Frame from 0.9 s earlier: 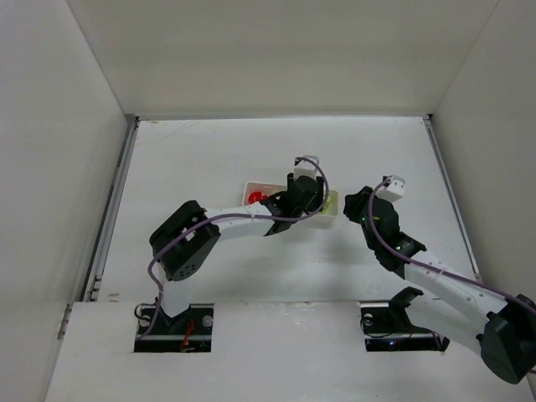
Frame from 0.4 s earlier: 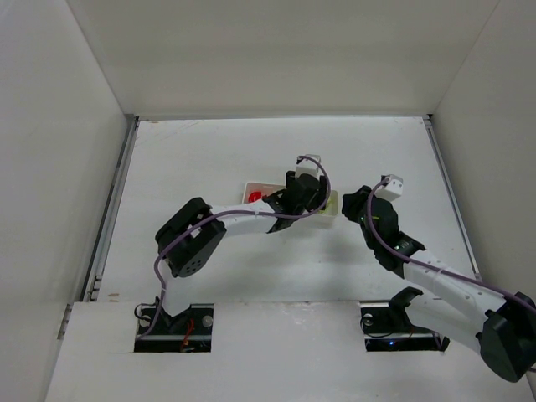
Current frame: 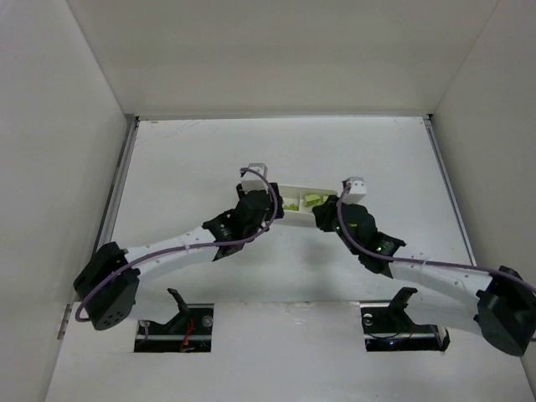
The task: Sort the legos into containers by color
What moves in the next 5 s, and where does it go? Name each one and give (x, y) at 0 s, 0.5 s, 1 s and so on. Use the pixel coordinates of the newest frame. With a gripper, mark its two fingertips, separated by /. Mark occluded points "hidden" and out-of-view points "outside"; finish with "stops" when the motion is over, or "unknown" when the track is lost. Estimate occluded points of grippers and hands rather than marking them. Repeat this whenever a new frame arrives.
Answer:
small lime green lego: hidden (259, 225) (259, 225) (259, 225) hidden (281, 201) (281, 201) (281, 201) (281, 201) (281, 201) hidden
robot's left gripper: (263, 198)/(280, 198) (224, 227)/(242, 223) (227, 224)/(245, 220) (229, 224)/(244, 220) (225, 220)/(239, 217) (219, 222)/(232, 218) (219, 222)/(232, 219) (219, 222)/(232, 219) (217, 221)/(231, 218) (217, 221)/(231, 218) (222, 221)/(236, 218)
robot's right gripper: (313, 208)/(317, 208) (270, 230)/(277, 227) (264, 234)/(277, 230) (260, 232)/(275, 227) (252, 226)/(264, 222) (252, 229)/(262, 226) (254, 234)/(266, 230) (249, 237)/(261, 231) (248, 234)/(257, 230) (251, 232)/(261, 228) (264, 206)/(274, 203)

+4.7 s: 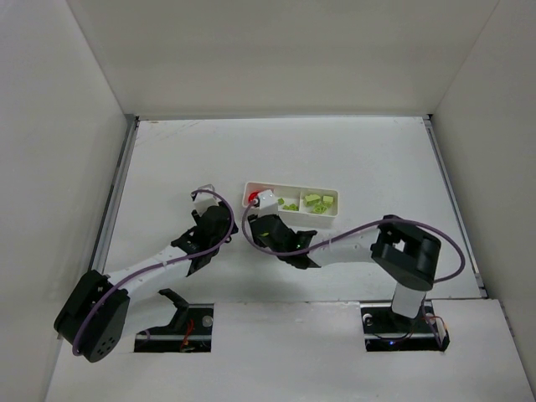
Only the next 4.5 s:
robot's left gripper: (217, 221)/(231, 218) (225, 218)/(239, 216) (238, 213)/(253, 211) (289, 199)/(304, 200) (324, 197)/(338, 199) (322, 200)/(339, 203) (301, 190)/(332, 194) (195, 196)/(223, 182) (160, 233)/(184, 211) (166, 241)/(189, 218)
robot's right gripper: (253, 229)/(262, 225) (275, 197)/(285, 195) (277, 199)/(294, 196) (349, 187)/(356, 190) (359, 194)/(374, 202) (362, 194)/(376, 203) stops

